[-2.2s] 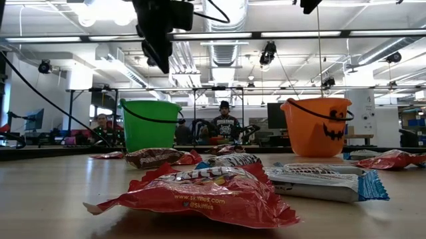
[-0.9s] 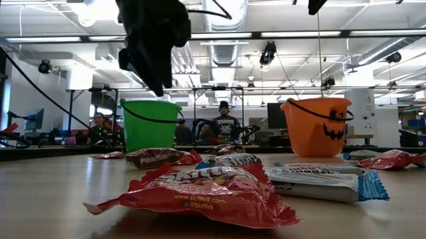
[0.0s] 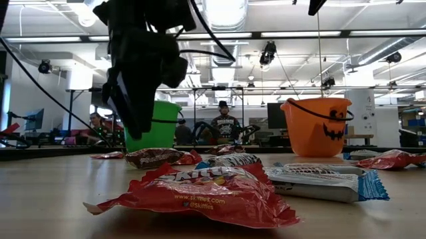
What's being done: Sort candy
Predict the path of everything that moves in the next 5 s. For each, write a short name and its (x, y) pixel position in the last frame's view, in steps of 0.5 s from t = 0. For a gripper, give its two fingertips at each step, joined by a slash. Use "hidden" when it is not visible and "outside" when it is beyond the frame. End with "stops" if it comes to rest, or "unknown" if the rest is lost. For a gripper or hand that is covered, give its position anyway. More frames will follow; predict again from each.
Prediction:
brown M&M's packet: (155, 158) (155, 158) (155, 158) (153, 156) (160, 129) (161, 84) (167, 39) (174, 5) (168, 3) (175, 4) (188, 2)
robot's left gripper: (137, 138)/(145, 132) (136, 153)/(144, 148) (131, 170)/(140, 169) (132, 168)/(134, 167) (140, 138)/(140, 137) (139, 89)/(139, 89) (146, 53)/(145, 52) (170, 9)/(170, 9) (168, 11)/(168, 11) (167, 16)/(167, 16) (191, 17)/(191, 17)
robot's right gripper: (313, 11)/(312, 16) (314, 11)/(312, 16) (314, 11)/(312, 16) (314, 11)/(313, 16) (314, 11)/(313, 16) (316, 11)/(315, 12) outside outside (249, 2)/(249, 2) outside outside

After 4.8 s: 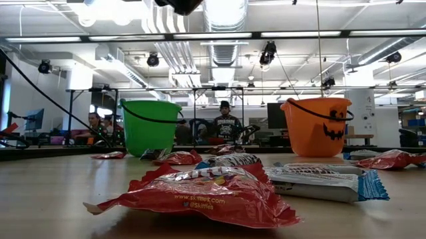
brown M&M's packet: (186, 2) (191, 2) (197, 1) (201, 1) (205, 1) (208, 0) (210, 0) (224, 0) (261, 5) (310, 0) hidden
robot's left gripper: (187, 12)/(187, 11) (200, 14)/(200, 13) (207, 8)/(207, 8) (207, 6)/(207, 5) (210, 1)/(210, 1) outside outside (205, 1)/outside (183, 11)/(180, 5) (169, 20)/(165, 15) (164, 22)/(160, 17)

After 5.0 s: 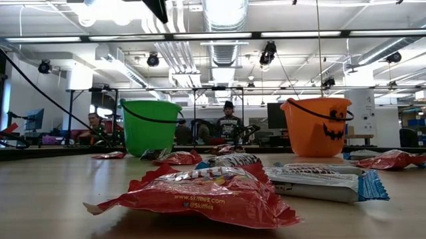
robot's left gripper: (164, 22)/(160, 17) (161, 24)/(156, 19) (161, 24)/(156, 19) (157, 25)/(152, 20) (155, 26)/(150, 21) (151, 22)/(146, 17) (140, 14)/(136, 8) (129, 13)/(125, 7) (128, 13)/(125, 7) (127, 14)/(122, 8) (124, 14)/(120, 8)
robot's right gripper: outside outside outside outside outside outside (338, 6)/(339, 11) (335, 32)/(337, 34) (350, 70)/(353, 69) (355, 104)/(360, 103) (378, 112)/(385, 112)

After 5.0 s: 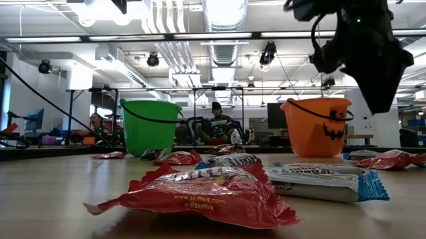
red Skittles packet: (391, 160) (391, 160) (391, 160) (391, 160) (391, 160) (391, 160) (391, 161) (389, 160) (387, 160) (386, 145) (369, 111)
robot's right gripper: (378, 112)/(385, 112) (361, 105)/(370, 107) (361, 109)/(367, 111) (364, 110)/(374, 114) (373, 128)/(390, 131) (380, 143)/(398, 144) (381, 149)/(399, 150) (384, 165)/(401, 163) (390, 171)/(397, 170) (396, 158)/(396, 158) (364, 110)/(364, 110)

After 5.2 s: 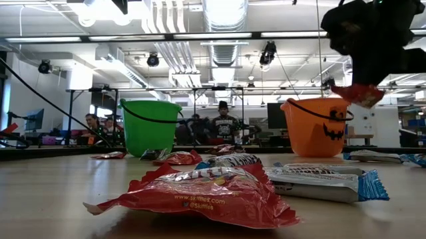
red Skittles packet: (359, 94) (347, 85) (332, 87) (316, 81) (315, 84) (314, 87) hidden hidden hidden hidden hidden
robot's left gripper: (125, 14)/(121, 8) (129, 13)/(126, 7) (132, 12)/(130, 5) (135, 12)/(133, 6) (137, 12)/(136, 6) (139, 12)/(140, 6) (140, 12)/(141, 6) (140, 14)/(141, 8) (148, 31)/(149, 28) (164, 70)/(165, 71) (173, 96)/(174, 98)
robot's right gripper: (359, 96)/(359, 96) (344, 86)/(345, 86) (332, 91)/(333, 91) (310, 77)/(310, 77) (315, 85)/(315, 86) (314, 91)/(315, 91) (312, 88)/(314, 89) (312, 88)/(316, 90) (303, 64)/(307, 66) (305, 54)/(309, 57) (317, 58)/(320, 61)

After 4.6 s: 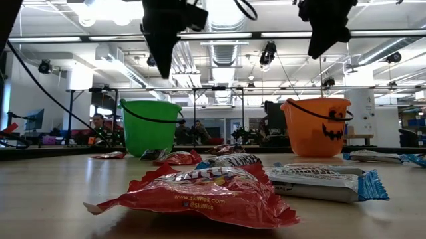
red Skittles packet: (178, 158) (178, 158) (178, 158) (178, 158) (178, 158) (178, 158) (178, 158) (178, 159) (176, 157) (182, 142) (191, 124)
robot's left gripper: (164, 77)/(165, 78) (170, 102)/(171, 104) (182, 111)/(185, 110) (170, 118)/(173, 115) (189, 90)/(194, 83) (167, 116)/(169, 112) (173, 137)/(174, 133) (171, 154)/(172, 152) (170, 164)/(172, 163) (169, 163)/(169, 163) (190, 131)/(190, 131)

